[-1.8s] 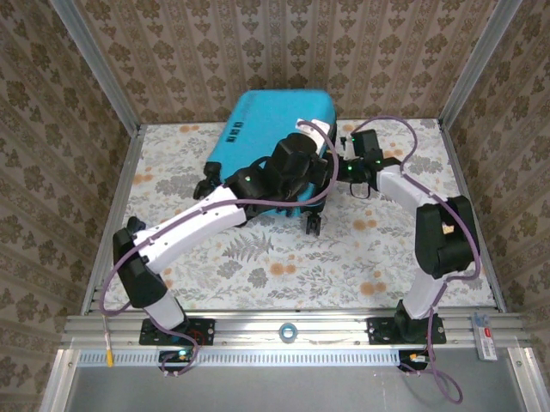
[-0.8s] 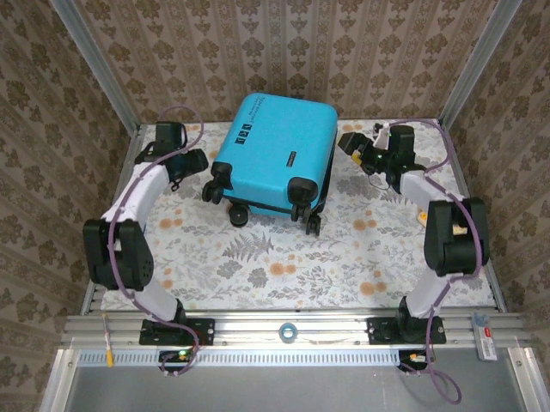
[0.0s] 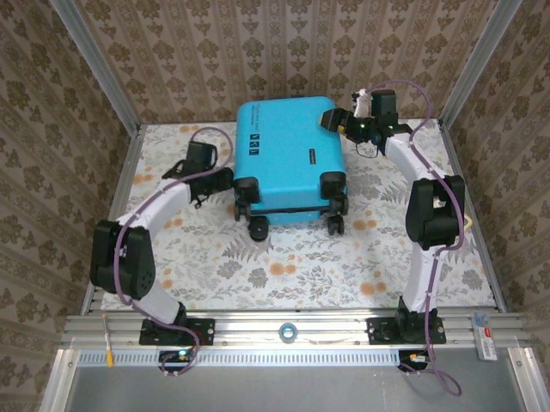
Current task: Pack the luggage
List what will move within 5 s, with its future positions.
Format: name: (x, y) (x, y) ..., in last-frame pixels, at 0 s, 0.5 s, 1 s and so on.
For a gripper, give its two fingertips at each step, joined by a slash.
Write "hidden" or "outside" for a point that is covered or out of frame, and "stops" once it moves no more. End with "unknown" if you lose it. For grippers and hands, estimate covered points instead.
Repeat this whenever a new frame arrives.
turquoise hard-shell suitcase: (290, 163) (296, 176) (279, 183) (280, 180) (280, 180) (280, 180) (271, 178) (258, 175) (253, 172) stops
robot's left gripper: (218, 184)/(231, 180) (242, 216)/(256, 214) (261, 225)/(277, 227) (247, 179)/(271, 182) (199, 147)/(218, 143) (215, 156)/(226, 150) (210, 168)/(220, 161) (191, 178)/(204, 170) (178, 158)/(196, 152) (234, 131)/(254, 135) (293, 130)/(311, 141)
robot's right gripper: (319, 121)/(335, 129) (298, 126)/(317, 125) (250, 143)/(265, 135) (277, 136)/(293, 135) (331, 153)/(352, 156) (328, 168)/(348, 175) (311, 157)/(330, 162) (285, 139)/(304, 142) (296, 132)/(314, 136) (331, 169)/(351, 169) (308, 219)/(325, 212)

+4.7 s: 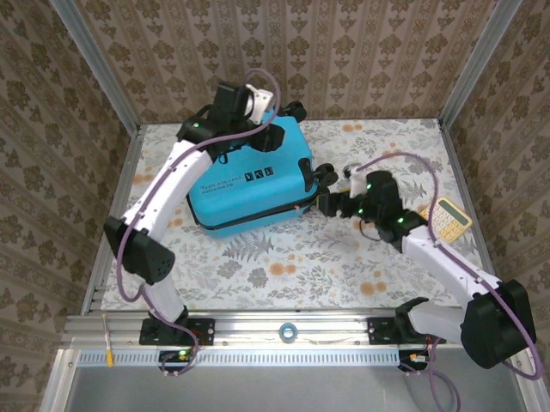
robot's left gripper: (260, 129)/(279, 136) (303, 134)/(320, 146) (290, 144)/(308, 154) (267, 148)/(287, 155) (258, 156)/(278, 162) (256, 156)/(276, 161) (257, 156)/(277, 161) (258, 156)/(277, 161) (259, 155)/(278, 159) (257, 156)/(276, 159) (248, 156)/(265, 160)
robot's right gripper: (320, 197)/(341, 192) (298, 220)/(314, 212) (293, 216)/(306, 210) (298, 211)/(306, 208) (295, 211)/(305, 207) (296, 211)/(304, 207) (295, 210)/(302, 207) (297, 207)/(299, 207) (306, 200)/(306, 200) (311, 194)/(311, 194) (305, 198)/(305, 198)

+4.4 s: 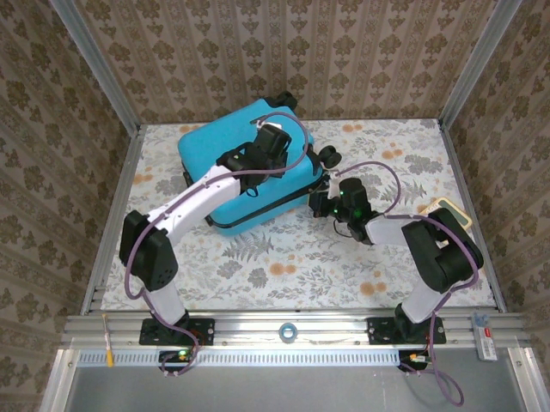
turquoise hard-shell suitcase: (253, 166) (251, 165) (250, 164) (249, 164) (249, 164) (249, 164) (248, 166) (246, 169) (243, 172) (225, 177) (229, 176)
robot's left gripper: (257, 156)/(277, 159) (252, 155)/(270, 160) (246, 156)/(262, 160) (250, 149)/(267, 156) (306, 125)/(322, 135) (293, 131)/(310, 140) (294, 138)/(309, 147) (294, 152)/(309, 159) (288, 157)/(302, 164) (248, 165)/(263, 171) (263, 156)/(280, 165)
robot's right gripper: (310, 195)/(311, 195) (307, 197)/(307, 197) (311, 191)/(311, 191) (306, 191)/(306, 191) (306, 190)/(306, 190) (306, 190)/(307, 190) (304, 196)/(304, 196) (317, 193)/(317, 193) (311, 198)/(311, 198) (295, 205)/(296, 205) (299, 198)/(300, 198)

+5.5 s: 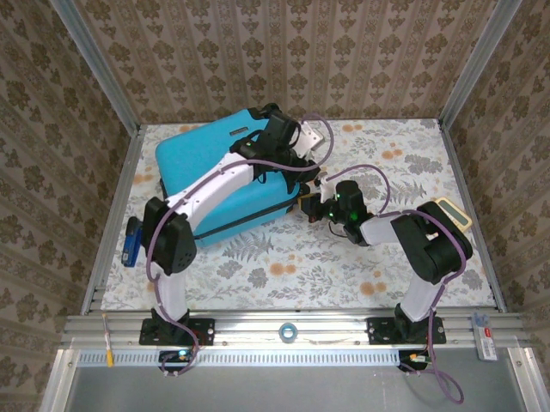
turquoise hard-shell suitcase: (229, 176) (229, 177) (229, 177) (229, 177) (227, 178) (224, 180) (223, 182) (226, 184) (228, 187) stops
robot's left gripper: (303, 157)/(315, 170) (301, 166)/(310, 180) (304, 167)/(311, 182) (307, 166)/(314, 181) (309, 169)/(313, 180) (307, 179)/(311, 191) (304, 184)/(308, 196) (307, 191)/(310, 203) (309, 202)/(312, 215) (308, 207)/(310, 220) (303, 205)/(305, 218)
robot's right gripper: (298, 199)/(299, 199) (297, 199)/(297, 199) (297, 200)/(297, 200) (297, 200)/(297, 200) (298, 200)/(298, 200) (297, 202)/(297, 202) (293, 204)/(293, 204) (298, 208)/(298, 208) (308, 194)/(308, 193) (299, 230)/(303, 227) (292, 231)/(297, 225)

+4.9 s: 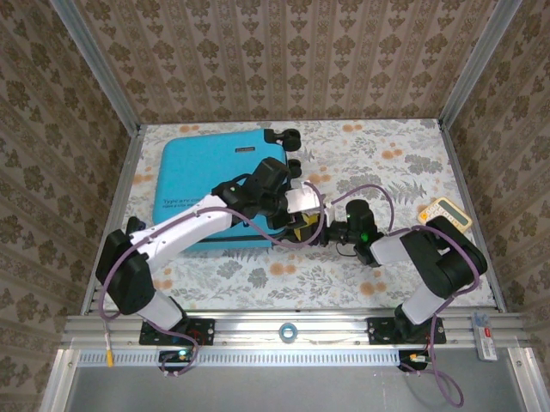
turquoise hard-shell suitcase: (225, 189) (223, 189) (220, 189) (219, 189) (219, 189) (222, 190) (230, 196) (233, 197) (235, 197) (235, 197) (242, 185)
robot's left gripper: (304, 206)/(306, 218) (302, 206)/(304, 219) (300, 206)/(302, 218) (299, 205)/(301, 218) (299, 206)/(302, 218) (302, 208)/(304, 221) (312, 226)/(312, 238) (310, 217)/(312, 233) (255, 196)/(267, 207) (218, 234)/(224, 234) (211, 216)/(215, 215)
robot's right gripper: (295, 229)/(300, 223) (286, 230)/(290, 223) (285, 228)/(286, 225) (284, 225)/(285, 225) (285, 223)/(285, 222) (286, 221)/(286, 221) (298, 197)/(298, 197) (300, 189)/(300, 189) (301, 190)/(301, 190) (301, 189)/(301, 189) (305, 189)/(306, 189)

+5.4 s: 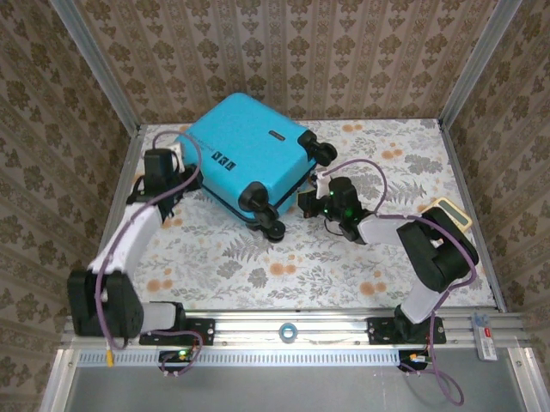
turquoise hard-shell suitcase: (250, 161) (258, 155) (258, 155) (258, 155) (267, 151) (276, 151) (276, 152) (273, 155) (274, 155) (276, 151) (278, 147)
robot's left gripper: (196, 174)/(199, 173) (207, 167)/(222, 165) (237, 208)/(262, 206) (246, 208)/(272, 206) (244, 200)/(257, 197) (243, 196)/(255, 194) (239, 194)/(251, 192) (232, 194)/(243, 191) (232, 192)/(243, 188) (232, 190)/(243, 187) (220, 184)/(225, 184)
robot's right gripper: (297, 195)/(297, 195) (294, 198)/(295, 198) (294, 198)/(295, 198) (294, 198)/(295, 198) (295, 198)/(295, 198) (300, 195)/(301, 195) (306, 193)/(306, 193) (302, 196)/(302, 195) (305, 193)/(305, 193) (309, 190)/(309, 190) (324, 166)/(325, 166)

